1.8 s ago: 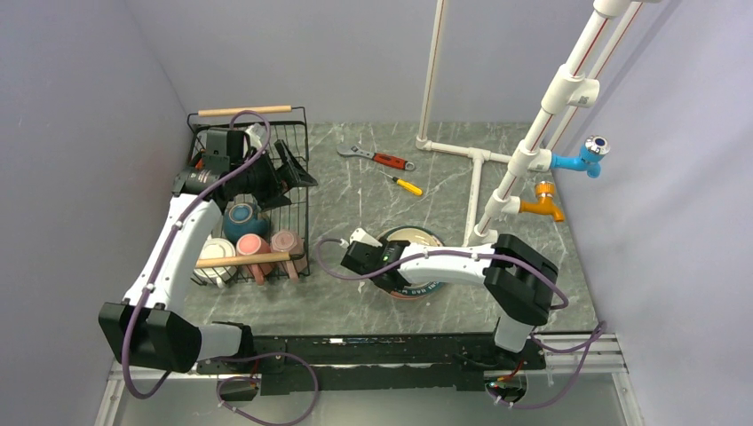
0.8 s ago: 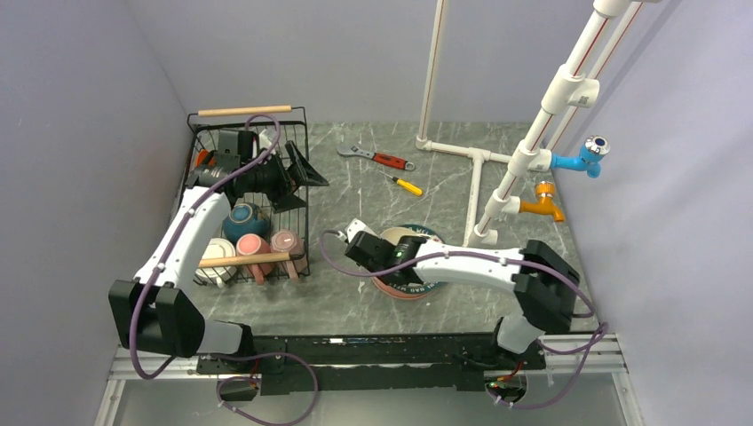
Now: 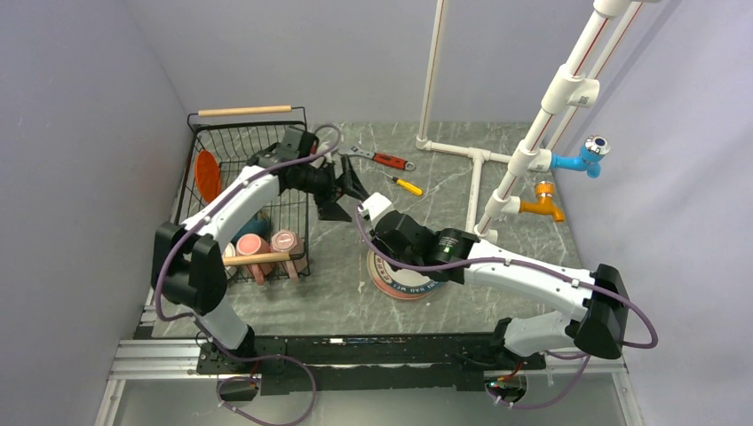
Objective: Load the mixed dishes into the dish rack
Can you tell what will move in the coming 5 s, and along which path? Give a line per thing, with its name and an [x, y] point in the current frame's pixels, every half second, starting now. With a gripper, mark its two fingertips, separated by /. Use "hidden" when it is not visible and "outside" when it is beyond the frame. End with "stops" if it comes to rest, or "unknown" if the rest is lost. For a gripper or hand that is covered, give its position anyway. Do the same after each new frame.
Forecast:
small cream plate: [394, 231] [392, 225] [390, 218] [384, 200] [322, 180] hidden hidden hidden hidden hidden hidden
robot's left gripper: [352, 219]/[372, 202] [371, 225]/[389, 214] [380, 220]/[383, 219] [365, 205]/[365, 205] [307, 180]/[307, 180] [245, 159]/[245, 159] [209, 157]/[209, 157] [203, 172]/[203, 172] [213, 181]/[213, 181] [214, 182]/[215, 182] [208, 180]/[221, 181]
robot's right gripper: [386, 249]/[387, 248] [384, 237]/[384, 236] [381, 232]/[381, 231] [369, 231]/[383, 219] [387, 215]/[413, 205] [404, 219]/[430, 215] [389, 215]/[416, 209] [394, 215]/[420, 210] stops

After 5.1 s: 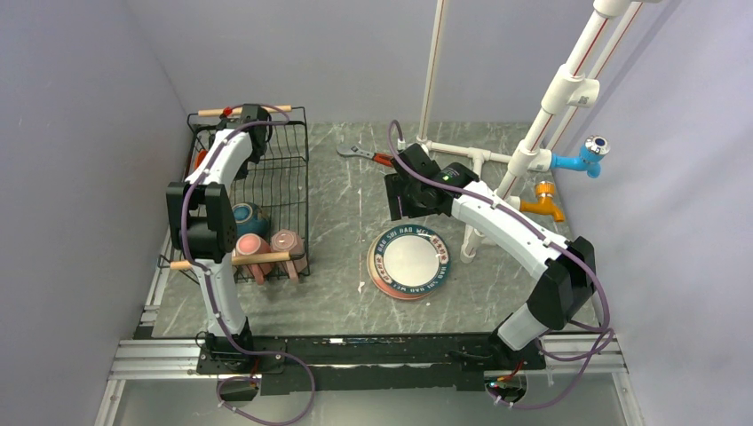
white plate with teal lettered rim: [412, 260] [412, 260] [412, 260] [412, 260] [412, 260] [412, 258] [409, 256] [389, 251] [389, 238] [387, 227] [385, 219]
robot's left gripper: [207, 180]/[222, 181] [208, 179]/[237, 178] [247, 199]/[280, 191] [269, 201]/[301, 191] [268, 200]/[301, 190] [266, 204]/[299, 195] [269, 204]/[301, 195] [294, 206]/[320, 191] [335, 219]/[352, 200] [360, 226]/[379, 211] [372, 224]/[381, 220]
robot's right gripper: [396, 215]/[422, 210] [397, 226]/[423, 220] [387, 264]/[408, 248] [381, 289]/[396, 268] [388, 286]/[398, 272] [393, 281]/[397, 275] [393, 276]/[393, 275] [374, 271]/[375, 271] [382, 258]/[382, 258] [382, 245]/[383, 244] [376, 238]/[377, 237]

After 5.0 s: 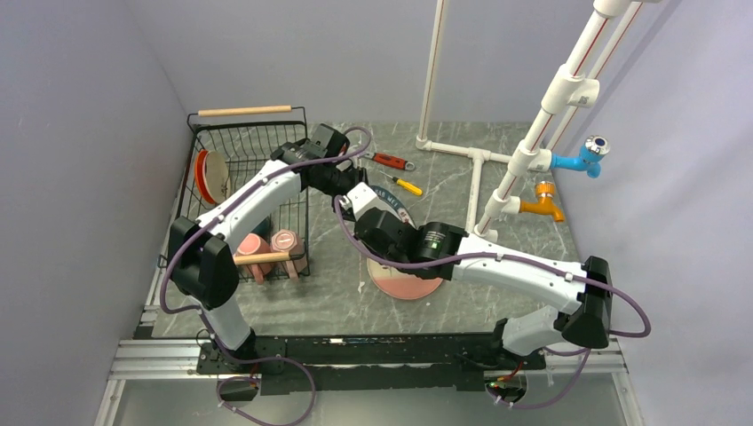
white plate with teal lettered rim: [385, 219] [383, 215] [356, 193] [312, 166] hidden hidden hidden hidden hidden [233, 174] [230, 173]
robot's left gripper: [372, 224]/[380, 220] [369, 223]/[370, 223] [342, 200]/[343, 200] [295, 172]/[296, 172] [230, 148]/[231, 148] [221, 150]/[222, 151] [218, 147]/[219, 147] [223, 164]/[224, 164] [226, 174]/[227, 174] [225, 175]/[228, 175] [215, 173]/[233, 174]
robot's right gripper: [376, 238]/[376, 237] [370, 240]/[371, 239] [364, 226]/[389, 208] [387, 211]/[414, 201] [376, 213]/[403, 204] [369, 211]/[399, 201] [374, 187]/[410, 180] [376, 177]/[411, 172] stops

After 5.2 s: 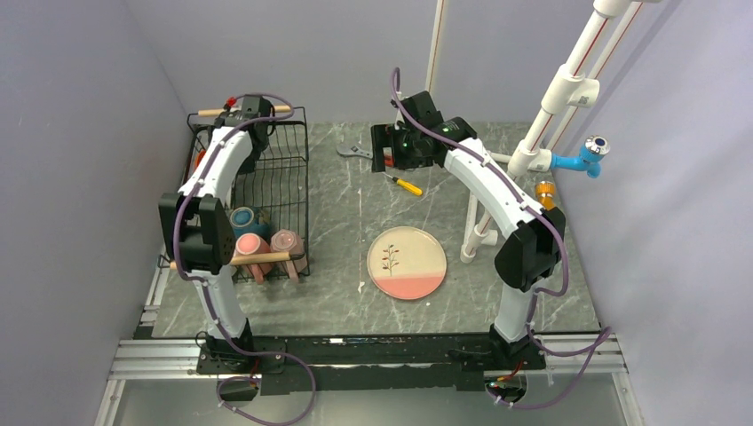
cream and pink plate with twig motif: [407, 264] [407, 264] [407, 264] [407, 264] [407, 264] [407, 264] [407, 264] [407, 264] [408, 263] [406, 251] [403, 243]
robot's left gripper: [208, 172]/[230, 174] [185, 170]/[211, 170] [184, 181]/[222, 175] [229, 186]/[266, 175] [261, 200]/[294, 189] [271, 203]/[304, 193] [280, 208]/[311, 196] [281, 204]/[312, 192] [296, 196]/[325, 184] [322, 207]/[343, 189] [356, 227]/[376, 215]
robot's right gripper: [374, 170]/[406, 167] [376, 177]/[407, 174] [379, 189]/[410, 184] [374, 225]/[404, 211] [371, 273]/[397, 247] [378, 303]/[395, 279] [383, 305]/[394, 291] [382, 297]/[387, 291] [383, 289]/[383, 289] [381, 263]/[381, 263] [383, 254]/[383, 254]

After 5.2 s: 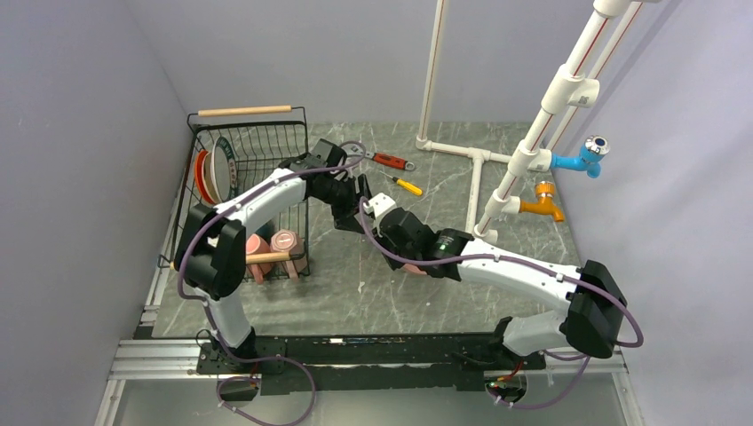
cream and pink plate with twig motif: [402, 241] [402, 241] [402, 241] [396, 235] [371, 209] [327, 161] [252, 154] [238, 159] [238, 165] stops
robot's left gripper: [365, 231]/[382, 221] [379, 239]/[390, 232] [386, 237]/[389, 235] [381, 227]/[384, 225] [366, 203]/[370, 202] [316, 158]/[320, 158] [234, 138]/[239, 138] [237, 152]/[242, 153] [239, 159]/[243, 160] [234, 165]/[238, 166] [234, 167]/[238, 168]
robot's right gripper: [384, 251]/[385, 251] [385, 249]/[385, 249] [386, 249]/[386, 249] [380, 246]/[385, 242] [382, 239]/[399, 229] [393, 231]/[415, 224] [391, 237]/[412, 229] [394, 239]/[414, 232] stops

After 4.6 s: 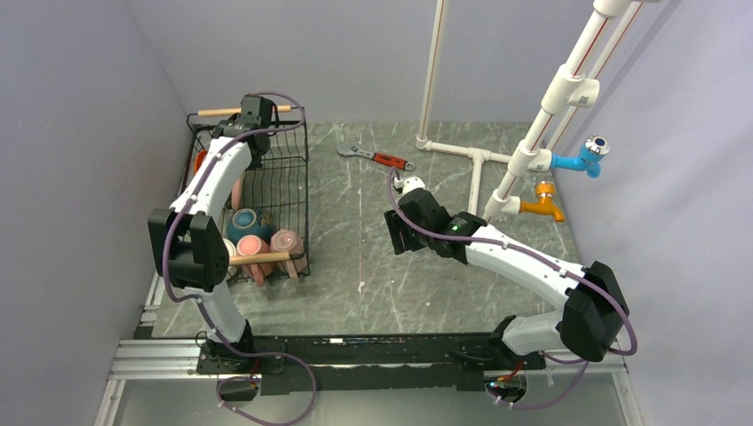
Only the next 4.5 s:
robot's left gripper: [234, 166]/[238, 167] [233, 167]/[238, 167] [230, 168]/[234, 168] [213, 175]/[232, 175] [200, 169]/[229, 169] [190, 164]/[229, 159] [231, 179]/[267, 174] [236, 187]/[271, 215] [204, 204]/[246, 239] [200, 193]/[243, 219]
robot's right gripper: [394, 241]/[416, 233] [392, 241]/[418, 232] [391, 242]/[418, 232] [390, 242]/[418, 232] [389, 241]/[419, 231] [388, 240]/[420, 229] [392, 211]/[426, 201] [441, 183]/[479, 175] [508, 184]/[542, 178] [509, 182]/[544, 181]

